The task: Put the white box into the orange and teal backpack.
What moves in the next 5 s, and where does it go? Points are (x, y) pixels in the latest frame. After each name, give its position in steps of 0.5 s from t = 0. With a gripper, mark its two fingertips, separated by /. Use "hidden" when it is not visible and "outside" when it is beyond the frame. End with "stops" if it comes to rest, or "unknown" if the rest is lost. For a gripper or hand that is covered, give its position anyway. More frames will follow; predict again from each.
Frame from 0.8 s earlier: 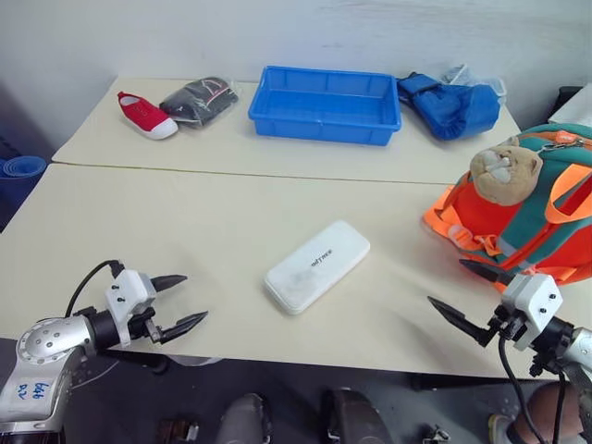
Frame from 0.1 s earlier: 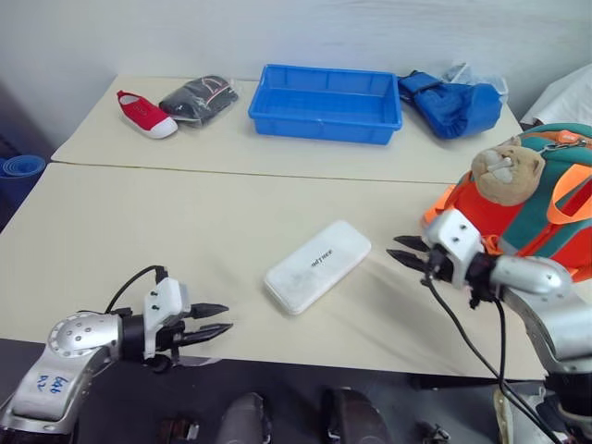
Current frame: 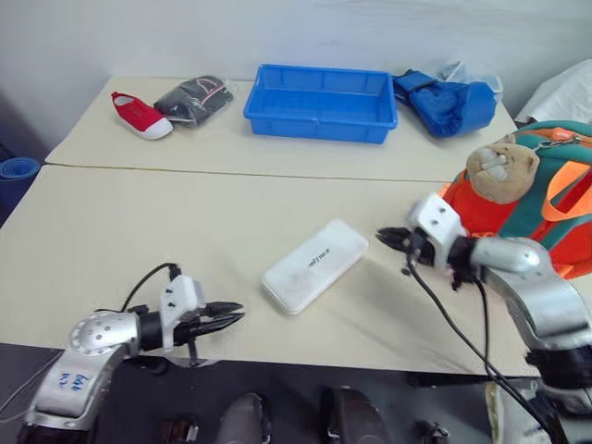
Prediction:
white box: (317, 266) (317, 266) (314, 269) (318, 277) (326, 287) (329, 292) (326, 291) (318, 289) (309, 282) (307, 262) (298, 247)
orange and teal backpack: (535, 203) (535, 203) (535, 203) (535, 203) (535, 203) (535, 203) (535, 203) (535, 203) (535, 203) (535, 203) (517, 210)
tan plush keychain: (506, 173) (506, 173) (506, 173) (506, 173) (506, 173) (506, 173) (506, 173) (506, 173) (506, 173) (506, 173) (485, 185)
left gripper: (243, 306)/(245, 314) (257, 302)/(258, 306) (264, 297)/(265, 300) (264, 289)/(264, 292) (262, 283)/(264, 289) (254, 280)/(247, 289) (273, 273)/(258, 288) (296, 275)/(282, 288) (292, 277)/(283, 281) (283, 266)/(278, 261) (271, 254)/(267, 246)
right gripper: (376, 236)/(377, 231) (358, 225)/(359, 221) (354, 232)/(355, 229) (370, 259)/(371, 256) (388, 291)/(389, 288) (402, 308)/(403, 305) (391, 297)/(392, 295) (374, 289)/(374, 286) (402, 290)/(415, 284) (490, 278)/(533, 264) (482, 256)/(530, 239)

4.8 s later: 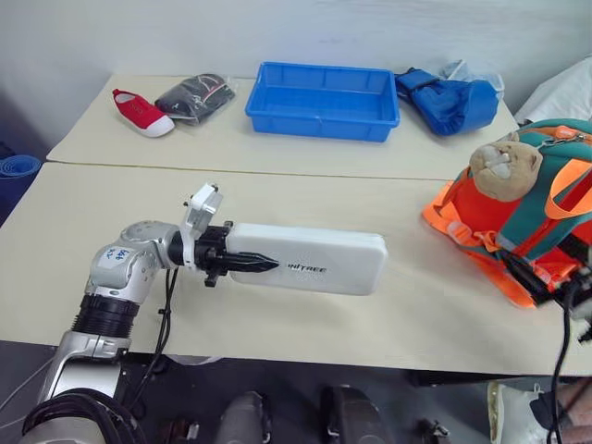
white box: (306, 259) (285, 228) (264, 197) (254, 176) (294, 195) (335, 208) hidden hidden hidden hidden hidden
orange and teal backpack: (535, 203) (490, 219) (445, 234) (410, 245) (414, 243) (419, 249) (418, 253) (414, 249) (414, 245) (417, 244) (425, 241)
tan plush keychain: (506, 173) (454, 203) (403, 232) (361, 255) (357, 250) (359, 253) (354, 257) (347, 248) (336, 225) (303, 173) (302, 261)
left gripper: (279, 265)/(276, 256) (258, 238)/(253, 230) (236, 212)/(231, 204) (226, 195)/(220, 186) (271, 211)/(265, 201) (344, 221)/(342, 206) (347, 236)/(351, 208) (315, 260)/(316, 210) (337, 244)/(326, 195) (293, 176)/(292, 149) (297, 266)/(295, 248)
right gripper: (498, 250)/(550, 233) (460, 266)/(499, 248) (422, 283)/(448, 263) (390, 296)/(406, 276) (384, 299)/(401, 279) (384, 307)/(402, 287) (378, 306)/(396, 287) (370, 297)/(389, 280) (379, 291)/(396, 275) (407, 284)/(420, 269) (418, 272)/(431, 260)

